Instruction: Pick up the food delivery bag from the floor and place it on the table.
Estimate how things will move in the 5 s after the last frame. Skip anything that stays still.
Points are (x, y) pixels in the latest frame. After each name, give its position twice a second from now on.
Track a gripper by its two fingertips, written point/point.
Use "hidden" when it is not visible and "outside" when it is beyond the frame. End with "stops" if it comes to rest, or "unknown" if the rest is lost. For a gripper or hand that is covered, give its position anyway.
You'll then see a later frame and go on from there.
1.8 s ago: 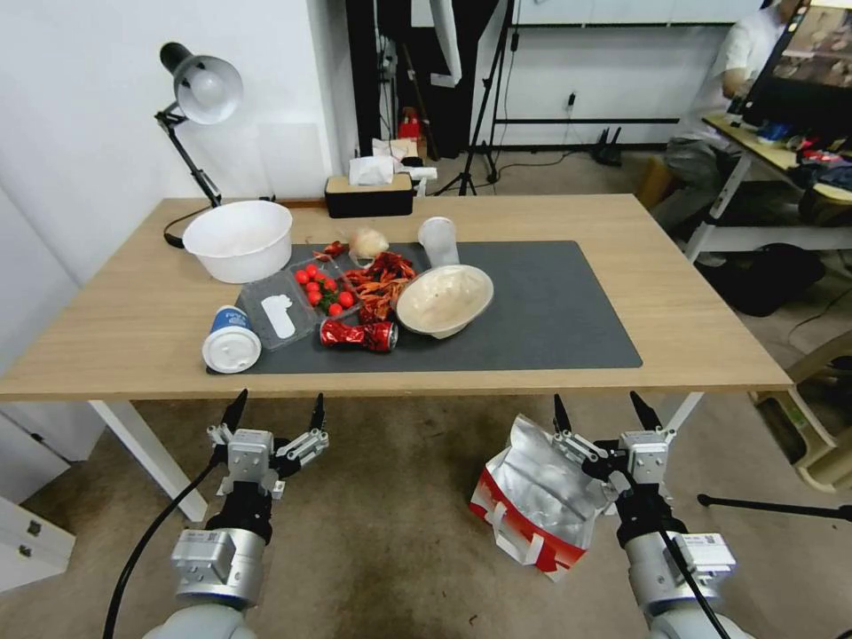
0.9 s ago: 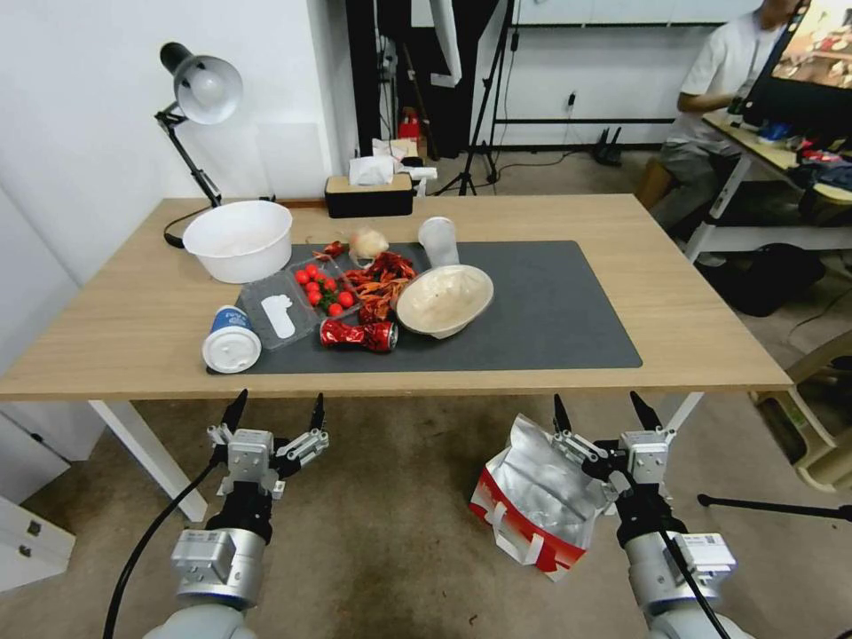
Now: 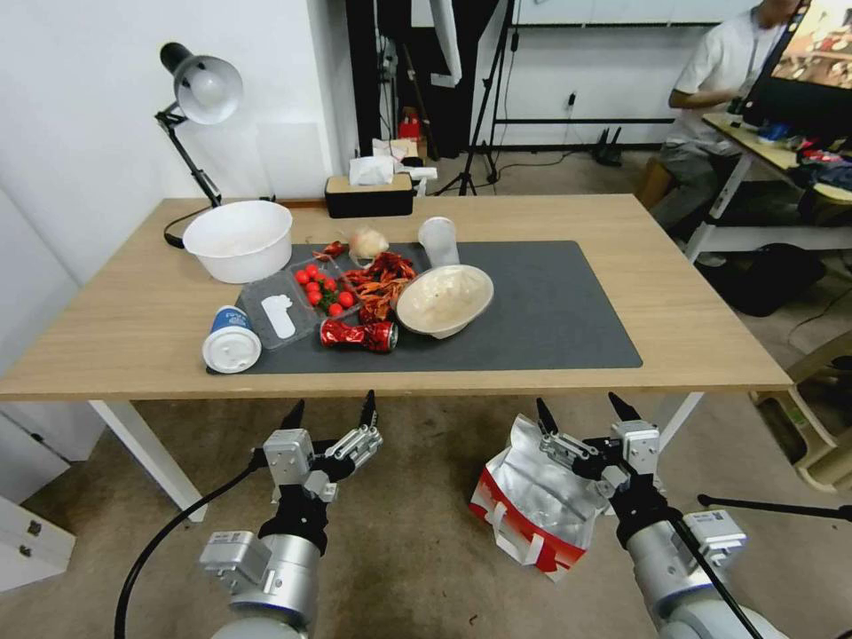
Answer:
red and white delivery bag: (539, 498) (540, 496) (542, 494) (544, 489) (546, 486) (548, 484) (551, 481) (554, 477) (556, 473) (558, 469) (561, 465)
robot's left gripper: (305, 400)/(372, 391) (286, 397)/(354, 385) (284, 397)/(352, 385) (284, 398)/(353, 385) (285, 399)/(353, 387) stops

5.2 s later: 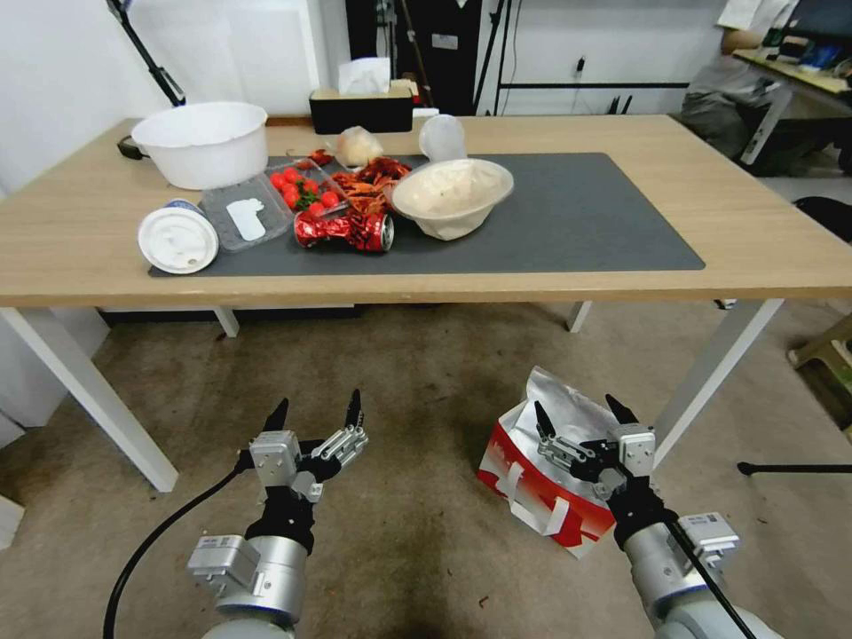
red and white delivery bag: (562, 463) (564, 459) (567, 455) (569, 450) (572, 445) (575, 441) (579, 436) (582, 430) stops
robot's right gripper: (607, 397)/(538, 404) (606, 398)/(538, 405) (605, 400)/(537, 407) (606, 400)/(538, 407) (607, 399)/(538, 406) (606, 399)/(537, 405) (606, 398)/(538, 405) (607, 399)/(539, 406) (605, 400)/(537, 407) (609, 330)/(557, 354) (620, 298)/(579, 328)

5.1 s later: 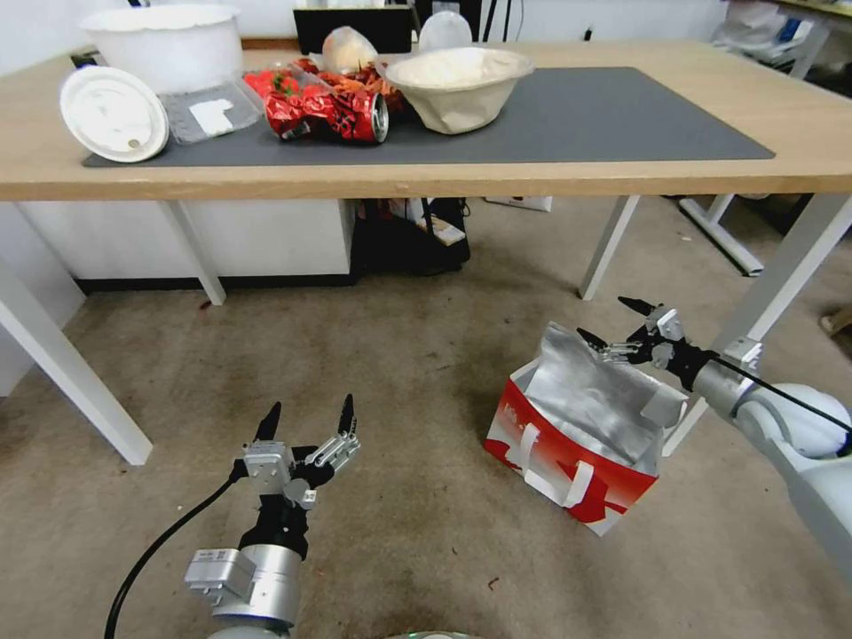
red and white delivery bag: (583, 427) (583, 427) (583, 427) (583, 428) (583, 430) (586, 432) (582, 442) (561, 459) (541, 467) (534, 468) (533, 469)
robot's left gripper: (282, 404)/(351, 396) (275, 408)/(344, 400) (268, 410)/(337, 400) (268, 411)/(336, 401) (266, 411)/(334, 400) (265, 411)/(333, 401) (260, 409)/(328, 397) (251, 406)/(321, 392) (238, 405)/(309, 388) (235, 404)/(306, 386) (231, 402)/(302, 384)
robot's right gripper: (616, 301)/(578, 332) (583, 306)/(556, 341) (573, 317)/(553, 352) (558, 332)/(542, 361) (552, 341)/(547, 350) (555, 349)/(555, 349) (551, 341)/(551, 341) (535, 343)/(535, 343) (544, 332)/(544, 332) (562, 326)/(562, 326) (560, 332)/(560, 332)

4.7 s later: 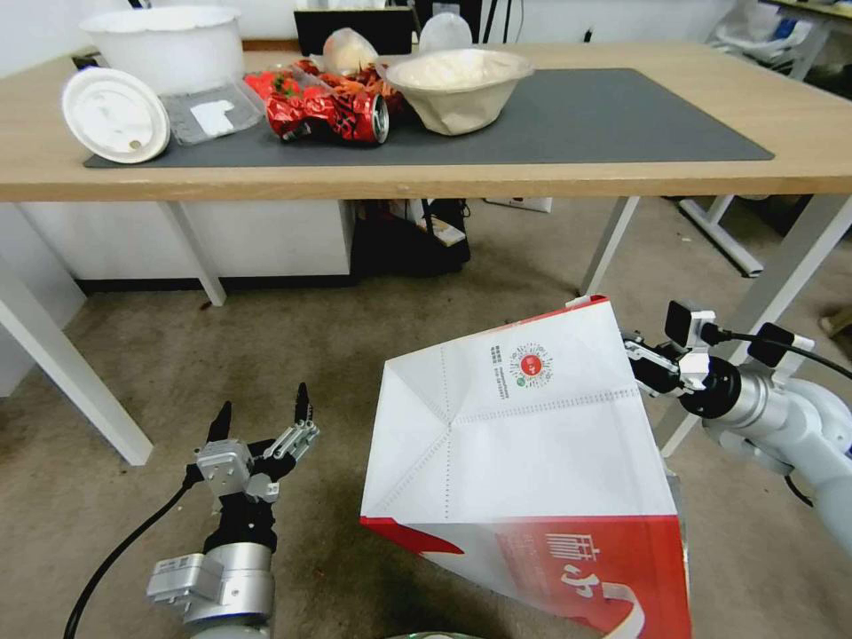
red and white delivery bag: (532, 467) (534, 470) (531, 482) stops
robot's right gripper: (560, 328)/(561, 328) (560, 333)/(560, 333) (553, 346)/(553, 347) stops

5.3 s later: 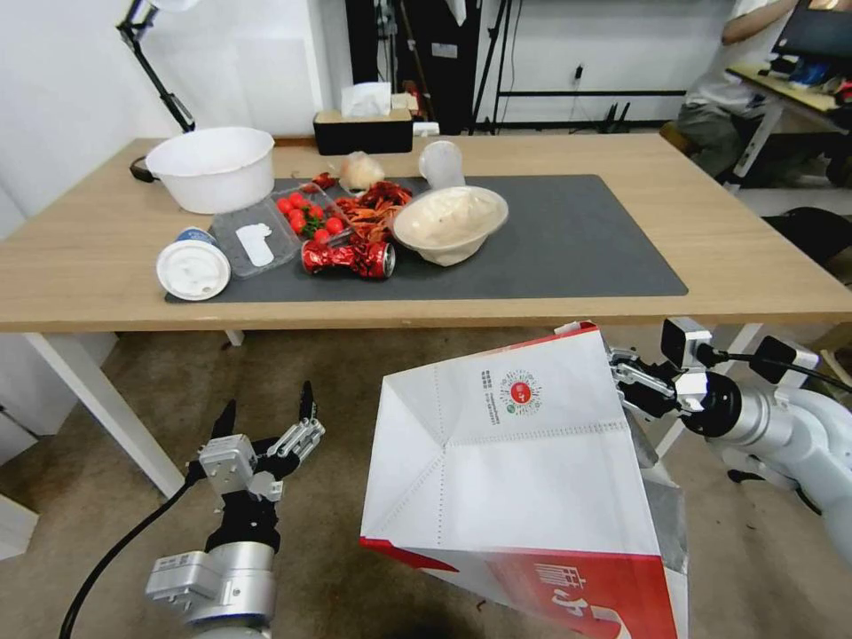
red and white delivery bag: (528, 486) (528, 489) (528, 488) (530, 489) (531, 489) (532, 486) (533, 486) (534, 488) (535, 490) (540, 484) (559, 429)
robot's right gripper: (551, 353)/(551, 353) (550, 355)/(550, 355) (551, 356)/(551, 356) (553, 355)/(553, 356) (555, 356)/(555, 356) (556, 355)/(556, 356) (556, 352)/(556, 352) (556, 354)/(556, 355) (557, 357)/(558, 357) (559, 356)/(560, 356) (575, 282)/(575, 282)

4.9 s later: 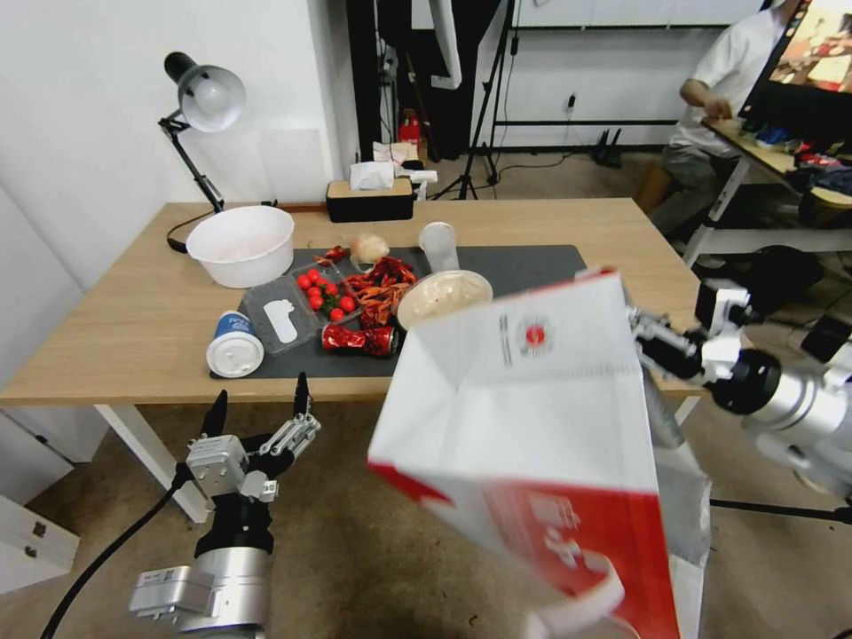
red and white delivery bag: (552, 449) (586, 353) (617, 267) (619, 245) (630, 253) (634, 255) (642, 255) (648, 256) (652, 253) (646, 240) (623, 231)
robot's right gripper: (571, 299)/(571, 299) (622, 164)/(622, 164) (702, 84)/(702, 84) (703, 107)/(702, 107) (714, 127)/(714, 127) (722, 137)/(722, 137) (733, 139)/(733, 139) (741, 152)/(741, 151) (748, 165)/(747, 164) (778, 163)/(757, 143) (785, 171)/(747, 140)

